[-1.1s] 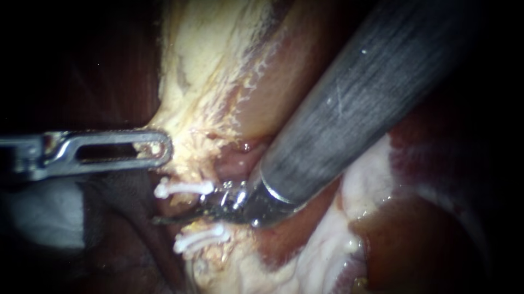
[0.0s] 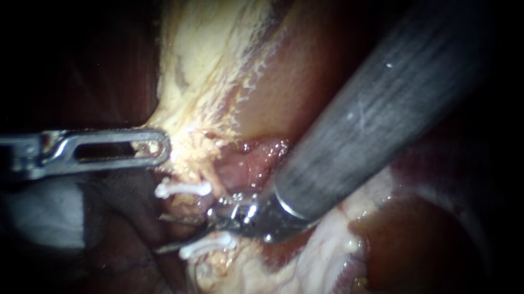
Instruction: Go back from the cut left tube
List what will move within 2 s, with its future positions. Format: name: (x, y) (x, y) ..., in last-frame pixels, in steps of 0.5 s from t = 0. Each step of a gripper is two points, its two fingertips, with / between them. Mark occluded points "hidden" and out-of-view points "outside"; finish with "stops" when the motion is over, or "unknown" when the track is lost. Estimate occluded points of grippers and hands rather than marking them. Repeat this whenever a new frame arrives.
pale yellow gallbladder: (210, 75) (208, 74) (206, 73) (210, 74) (222, 76)
white surgical clip: (183, 189) (181, 188) (180, 187) (188, 187) (204, 188)
left gripper: (169, 145)/(168, 151) (168, 143)/(166, 150) (167, 142)/(165, 149) (177, 144)/(175, 150) (195, 146)/(194, 152)
right gripper: (160, 217)/(156, 251) (232, 196)/(236, 239) (296, 172)/(307, 224) (317, 156)/(328, 210) (324, 152)/(335, 207)

